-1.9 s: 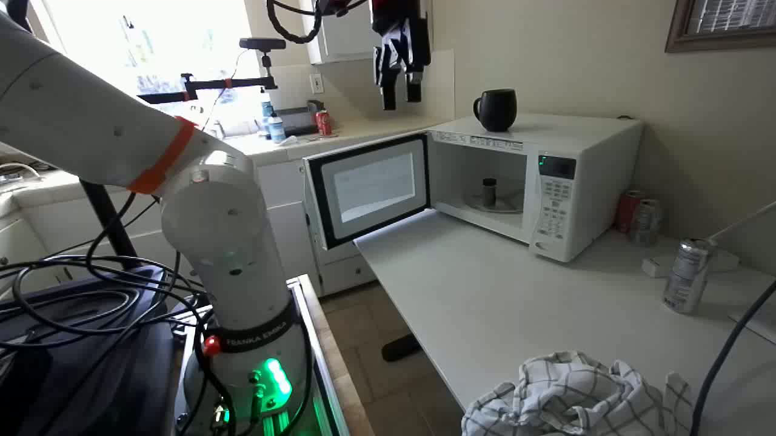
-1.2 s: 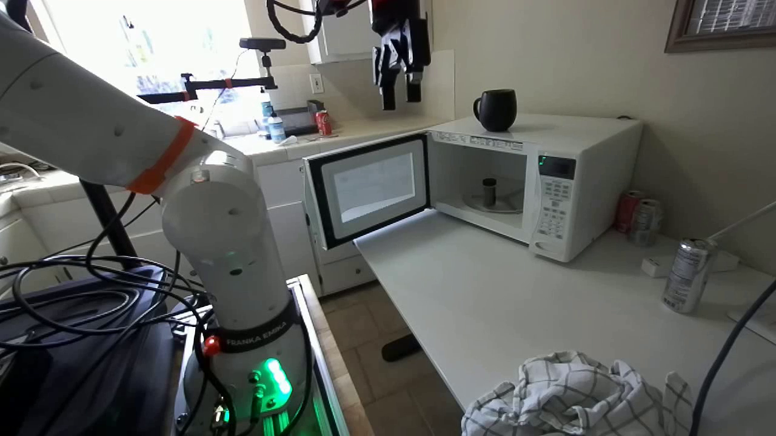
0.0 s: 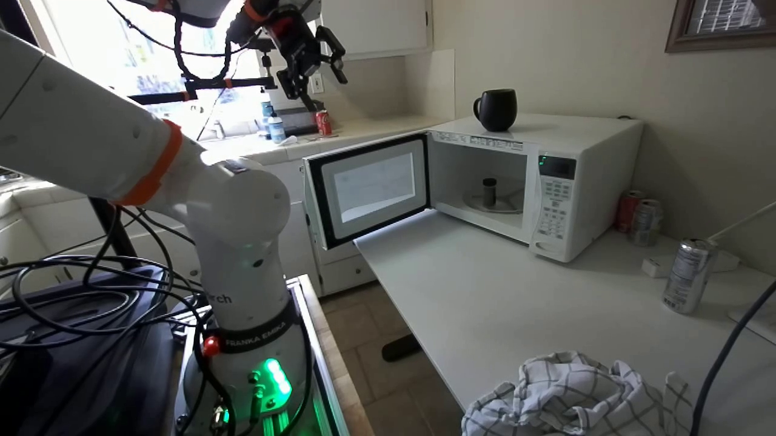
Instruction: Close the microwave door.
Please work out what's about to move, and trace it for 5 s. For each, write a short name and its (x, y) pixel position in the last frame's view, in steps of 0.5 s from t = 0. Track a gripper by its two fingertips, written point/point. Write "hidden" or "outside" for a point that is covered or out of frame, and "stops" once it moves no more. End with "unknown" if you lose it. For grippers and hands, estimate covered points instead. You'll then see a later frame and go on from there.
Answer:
white microwave door: (370, 188) (370, 188) (370, 188) (370, 188) (370, 188) (370, 188) (370, 188) (370, 188) (370, 188) (379, 193) (392, 198)
gripper: (347, 84)/(319, 110) (348, 81)/(319, 108) (355, 96)/(322, 116) (357, 108)/(332, 121) (335, 123)/(329, 126) (333, 124)/(332, 124) (333, 135)/(333, 136) (335, 146)/(334, 146) (337, 148)/(337, 148) (351, 151)/(351, 151) (376, 159)/(376, 159)

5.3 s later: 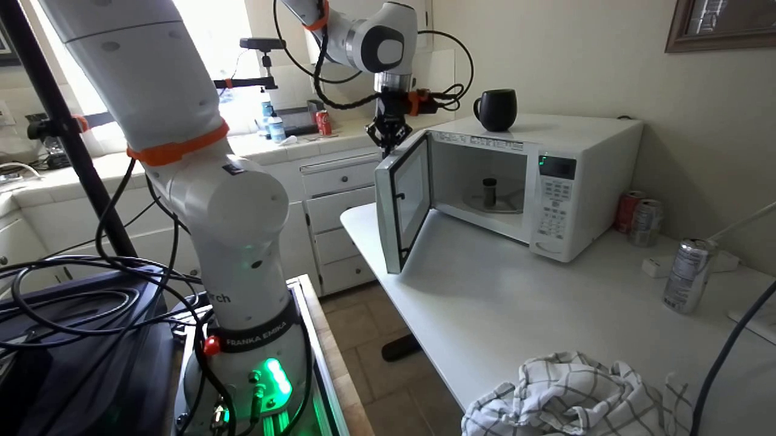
white microwave door: (403, 201) (420, 204) (439, 203) (454, 198) (458, 196) (462, 195) (469, 192) (473, 191) (476, 189) stops
gripper: (387, 159)/(387, 159) (406, 157)/(405, 157) (424, 156)/(424, 156) (453, 164)/(453, 164) (464, 167)/(464, 167) (469, 163)/(468, 163) (487, 149)/(486, 149) (504, 145)/(504, 145) (517, 140)/(517, 140) (520, 142)/(519, 142) (507, 162)/(503, 162)

